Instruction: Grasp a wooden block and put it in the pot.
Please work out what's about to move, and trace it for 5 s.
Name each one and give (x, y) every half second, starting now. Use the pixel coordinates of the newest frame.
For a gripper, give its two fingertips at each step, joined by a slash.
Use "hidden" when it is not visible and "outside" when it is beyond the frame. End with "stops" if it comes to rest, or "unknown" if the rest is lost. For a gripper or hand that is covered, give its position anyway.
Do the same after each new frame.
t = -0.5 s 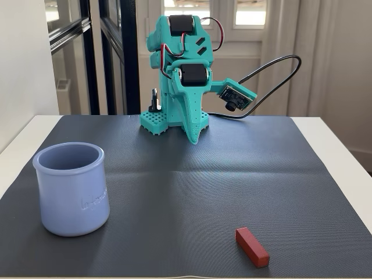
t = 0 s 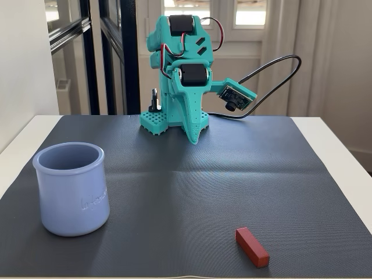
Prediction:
red wooden block: (252, 248) (252, 248) (252, 248) (252, 248) (252, 248) (252, 248) (252, 248) (252, 248) (254, 247) (257, 236) (228, 189)
gripper: (195, 142)/(195, 142) (195, 142)/(195, 142) (201, 130)/(201, 130) (231, 139)/(230, 139) (236, 185)/(236, 185) (248, 225)/(241, 225) (261, 229)/(232, 234) (276, 245)/(247, 251) (273, 254)/(246, 260) (269, 253)/(261, 255) (231, 193)/(223, 193)

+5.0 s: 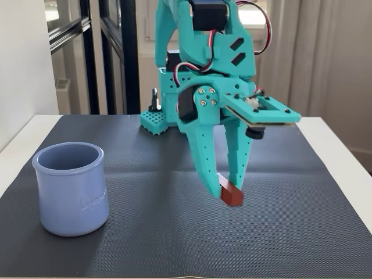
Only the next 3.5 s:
red wooden block: (228, 189) (165, 171) (102, 152) (64, 141) hidden hidden hidden hidden
gripper: (231, 193)/(223, 193) (122, 145)/(113, 144) (69, 147)/(61, 146) (69, 149)/(54, 146) (83, 108)/(83, 108) (138, 90)/(138, 89) (160, 122)/(160, 122) (169, 140)/(169, 140)

